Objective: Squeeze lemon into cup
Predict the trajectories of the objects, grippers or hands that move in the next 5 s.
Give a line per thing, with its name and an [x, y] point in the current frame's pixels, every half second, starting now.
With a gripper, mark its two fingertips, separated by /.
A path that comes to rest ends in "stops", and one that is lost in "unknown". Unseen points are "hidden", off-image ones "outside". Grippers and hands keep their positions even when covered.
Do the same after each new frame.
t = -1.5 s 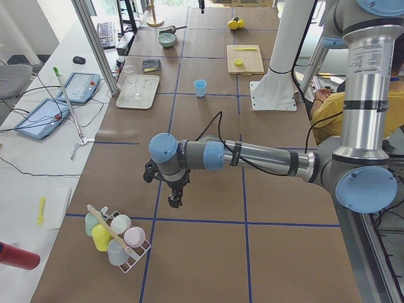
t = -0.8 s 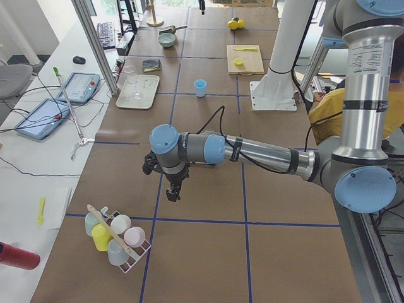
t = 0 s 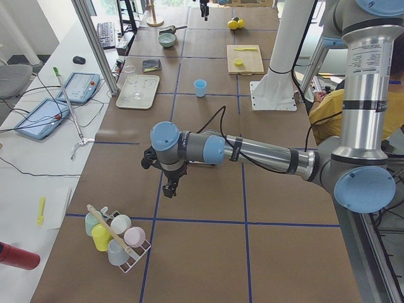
robot's left gripper: [174, 194]/[184, 175] [171, 191]/[182, 172] [168, 188]/[180, 170] stops
robot's right gripper: [206, 22]/[203, 18] [210, 34]/[209, 31] [223, 49]/[222, 46] [237, 58]/[236, 52] [241, 62]/[240, 56] [242, 66]/[241, 58] [241, 67]/[240, 59] [238, 67]/[238, 59] [238, 67]/[238, 61] [237, 67]/[237, 62] [235, 65]/[235, 61]

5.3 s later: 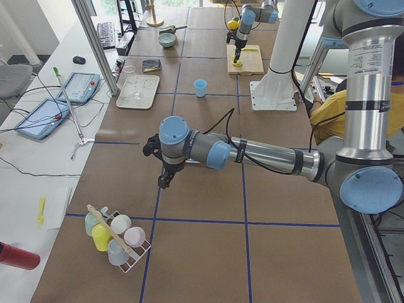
yellow lemon slice: [236, 61] [235, 60] [234, 58] [232, 57] [223, 61] [210, 68] [205, 74] [200, 79] [198, 82] hidden hidden
robot's left gripper: [167, 185]/[181, 169] [169, 186]/[182, 169] [169, 186]/[183, 169] [170, 187]/[184, 170] [171, 188]/[184, 171] [171, 188]/[184, 171] [171, 188]/[184, 171] [171, 187]/[184, 170] [171, 187]/[184, 170] [173, 187]/[186, 170] [181, 176]/[189, 158]
robot's right gripper: [234, 64]/[235, 61] [234, 62]/[234, 60] [234, 61]/[234, 59] [232, 59]/[232, 57] [225, 63]/[226, 61] [209, 72]/[210, 70] [199, 84]/[201, 82] [198, 85]/[200, 83] [197, 86]/[201, 82] [197, 85]/[201, 81] [197, 67]/[203, 62]

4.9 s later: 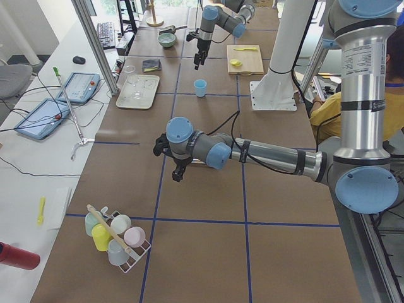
metal muddler with black tip: [195, 162] [195, 162] [195, 162] [195, 162] [195, 162] [196, 137] [198, 105] [199, 78] [199, 55] [199, 56] [198, 61]
robot's left gripper: [180, 178]/[189, 160] [181, 166]/[187, 150] [179, 166]/[184, 153] [183, 168]/[188, 156] [185, 166]/[188, 158] [185, 150]/[187, 146] [187, 111]/[189, 107] [195, 71]/[198, 67] [195, 53]/[199, 50] [191, 47]/[194, 44] [192, 58]/[195, 55]
robot's right gripper: [196, 71]/[202, 67] [199, 49]/[203, 44] [201, 42]/[203, 36] [201, 42]/[204, 36] [201, 42]/[204, 36] [201, 42]/[204, 36] [202, 42]/[205, 35] stops

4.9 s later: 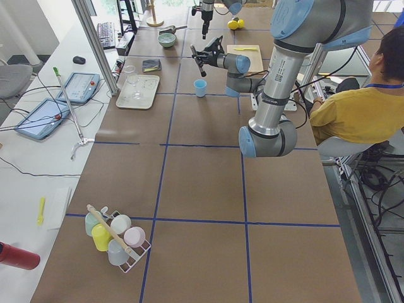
metal muddler with black tip: [198, 61] [197, 66] [197, 70] [198, 72] [199, 74] [193, 74] [185, 73] [179, 79] [179, 106] [179, 133] [182, 152]
robot's left gripper: [192, 57]/[195, 54] [192, 63]/[194, 60] [191, 67]/[193, 64] [193, 72]/[195, 70] [194, 72]/[196, 70] [191, 53]/[194, 50] [183, 49]/[186, 47] [170, 75]/[173, 73] [160, 103]/[162, 100] [163, 136]/[165, 133] [173, 159]/[175, 155]

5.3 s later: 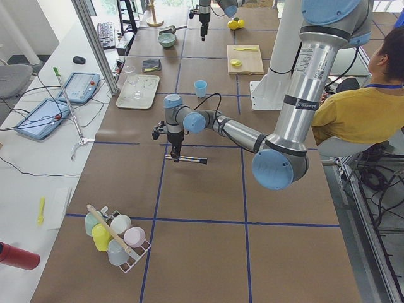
metal muddler with black tip: [186, 158] [189, 163] [193, 168] [194, 171] [194, 172] [194, 173] [194, 173] hidden hidden hidden hidden
robot's left gripper: [177, 162]/[178, 159] [180, 168]/[181, 164] [184, 173]/[185, 169] [185, 175]/[186, 171] [185, 175]/[186, 171] [184, 174]/[186, 166] [175, 160]/[178, 147] [165, 157]/[171, 140] [159, 192]/[170, 173] [172, 222]/[183, 200] [188, 224]/[197, 202]
robot's right gripper: [203, 42]/[206, 36] [204, 42]/[206, 36] [204, 41]/[206, 35] [204, 41]/[206, 35] [204, 41]/[206, 35] [203, 41]/[206, 35] [203, 41]/[205, 35] [202, 39]/[204, 33] [197, 29]/[198, 24] [200, 17]/[198, 12] [204, 12]/[201, 7]

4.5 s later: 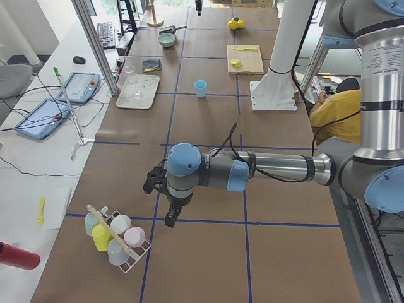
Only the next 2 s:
robot's left gripper: [172, 222]/[183, 200] [188, 224]/[197, 202] [190, 228]/[199, 205] [187, 226]/[197, 203] [176, 221]/[187, 200]
robot's right gripper: [200, 17]/[198, 12] [204, 12]/[201, 7] stops

